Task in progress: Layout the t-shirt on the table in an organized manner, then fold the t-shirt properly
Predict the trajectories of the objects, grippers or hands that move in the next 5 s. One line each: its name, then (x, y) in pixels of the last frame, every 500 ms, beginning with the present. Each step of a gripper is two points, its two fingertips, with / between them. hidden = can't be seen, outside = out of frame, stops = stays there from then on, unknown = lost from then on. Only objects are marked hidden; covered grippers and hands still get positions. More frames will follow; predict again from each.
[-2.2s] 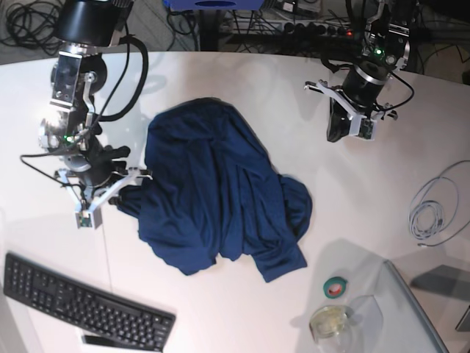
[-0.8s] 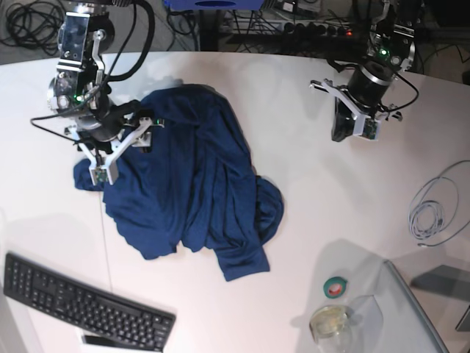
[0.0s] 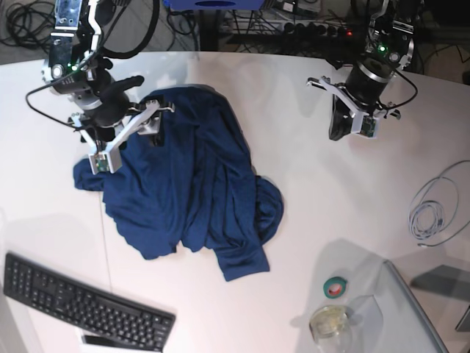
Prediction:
dark blue t-shirt: (186, 179) (186, 179) (186, 179) (186, 179) (186, 179) (186, 179) (186, 179) (186, 180) (181, 184) (159, 183) (152, 182)
robot's left gripper: (332, 136)/(331, 136) (329, 135)/(328, 135) (323, 132)/(323, 132) (315, 129)/(315, 128) (311, 125)/(311, 125) (317, 118)/(317, 118) (339, 117)/(338, 117) (339, 116)/(338, 116) (339, 118)/(338, 118) (337, 117)/(336, 117) (333, 115)/(333, 115)
robot's right gripper: (156, 148)/(125, 150) (157, 146)/(125, 148) (156, 146)/(125, 147) (157, 145)/(125, 147) (164, 144)/(132, 146) (168, 130)/(138, 132) (170, 136)/(141, 136) (144, 132)/(141, 132) (101, 160)/(100, 160) (35, 125)/(35, 124) (113, 144)/(85, 147)

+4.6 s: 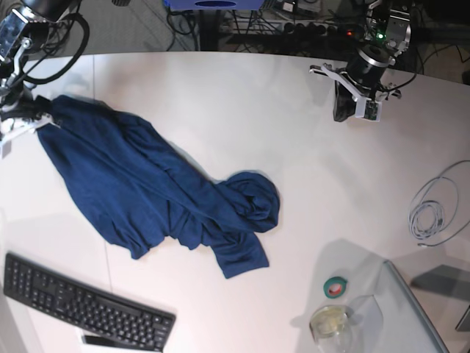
dark blue t-shirt: (152, 182) (152, 182) (152, 182) (151, 178) (150, 174) (150, 174) (151, 172) (154, 166) (159, 158) (162, 153) (162, 153)
robot's left gripper: (337, 117)/(336, 117) (333, 114)/(333, 114) (335, 112)/(334, 112) (334, 112)/(334, 112) (334, 119)/(334, 119) (335, 124)/(334, 124) (370, 122)/(370, 122) (374, 120)/(374, 120) (374, 128)/(373, 128) (373, 126)/(373, 126) (285, 143)/(284, 142)
robot's right gripper: (39, 130)/(33, 126) (113, 139)/(85, 142) (103, 135)/(99, 135) (97, 129)/(97, 129) (110, 84)/(110, 84) (129, 121)/(105, 127) (211, 167)/(188, 178) (222, 160)/(210, 165) (256, 103)/(255, 104) (251, 88)/(237, 101) (109, 141)/(86, 141)

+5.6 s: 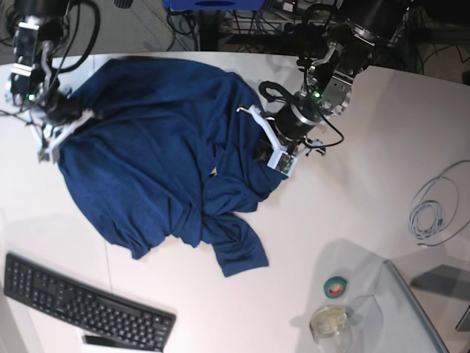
dark blue t-shirt: (162, 152) (151, 164) (146, 168) (145, 168) (146, 168) (146, 168) (148, 168) (150, 168) (150, 168) (153, 168) (158, 167)
robot's left gripper: (257, 157)/(257, 157) (256, 119)/(256, 119) (313, 157)/(312, 157) (412, 126)/(411, 126) (431, 115)/(431, 115) (428, 116)/(428, 116) (413, 122)/(413, 123) (402, 123)/(402, 123) (404, 118)/(404, 118) (417, 119)/(416, 119) (422, 119)/(421, 119)
robot's right gripper: (75, 134)/(74, 134) (48, 188)/(47, 188) (90, 205)/(89, 205) (242, 162)/(218, 181) (253, 173)/(236, 184) (274, 168)/(274, 168) (271, 137)/(271, 137) (265, 133)/(242, 152) (247, 153)/(218, 164) (273, 142)/(271, 143) (327, 143)/(326, 144)

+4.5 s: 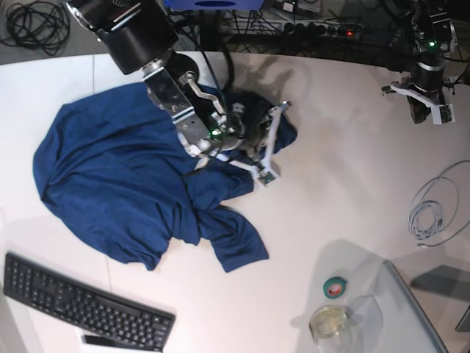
dark blue t-shirt: (153, 168) (158, 167) (161, 166) (162, 165) (162, 165) (159, 164) (147, 158) (140, 154) (145, 154) (152, 154) (159, 154)
robot's left gripper: (417, 119)/(416, 119) (422, 119)/(421, 119) (421, 119)/(421, 119) (417, 128)/(417, 128) (362, 154)/(361, 154) (352, 156)/(352, 156) (327, 164)/(327, 164) (269, 186)/(235, 170) (231, 182)/(231, 182) (280, 185)/(280, 185) (341, 176)/(313, 174)
robot's right gripper: (273, 142)/(271, 143) (327, 143)/(326, 144) (330, 144)/(327, 149) (153, 190)/(126, 189) (71, 129)/(52, 117) (63, 120)/(62, 119) (7, 110)/(6, 110) outside (22, 146)/(14, 142) (119, 190)/(85, 197) (207, 193)/(175, 212)

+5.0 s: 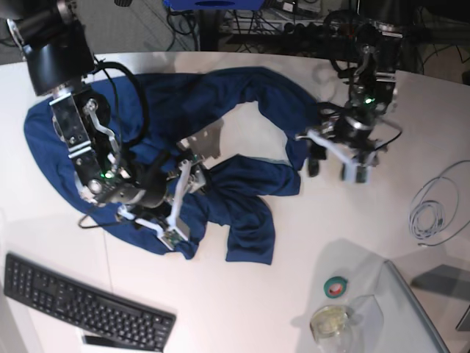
dark blue t-shirt: (159, 154) (159, 154) (161, 153) (165, 151) (167, 148) (170, 145) (171, 144) (168, 146) (161, 149) (156, 149) (154, 149)
robot's left gripper: (341, 176)/(313, 174) (406, 138)/(380, 143) (404, 134)/(379, 139) (403, 142)/(377, 146) (407, 144)/(381, 149) (427, 129)/(402, 136) (426, 123)/(401, 130) stops
robot's right gripper: (207, 193)/(175, 212) (232, 192)/(215, 201) (231, 185)/(231, 185) (229, 140)/(229, 140) (222, 101)/(204, 117) (246, 207)/(225, 222) (212, 217)/(190, 227) (185, 212)/(183, 213) (133, 259)/(131, 260) (117, 219)/(92, 218) (182, 224)/(159, 230)

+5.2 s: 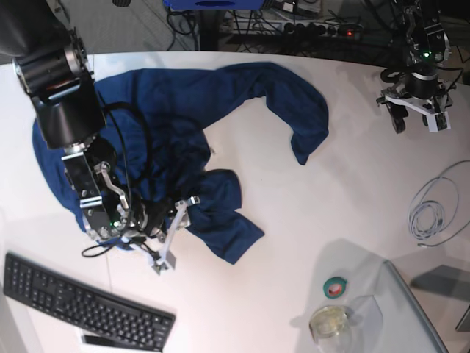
dark blue t-shirt: (154, 149) (154, 149) (162, 146) (167, 144) (169, 143) (165, 151) (161, 157) (158, 157) (156, 157) (160, 154) (170, 149)
robot's right gripper: (188, 223)/(166, 230) (181, 228)/(180, 229) (226, 236)/(225, 237) (249, 106)/(239, 116) (195, 218)/(174, 231) (180, 236)/(177, 237) (142, 233)/(120, 241) (211, 220)/(184, 230) (223, 222)/(196, 231) (213, 222)/(211, 222) (281, 168)/(275, 175)

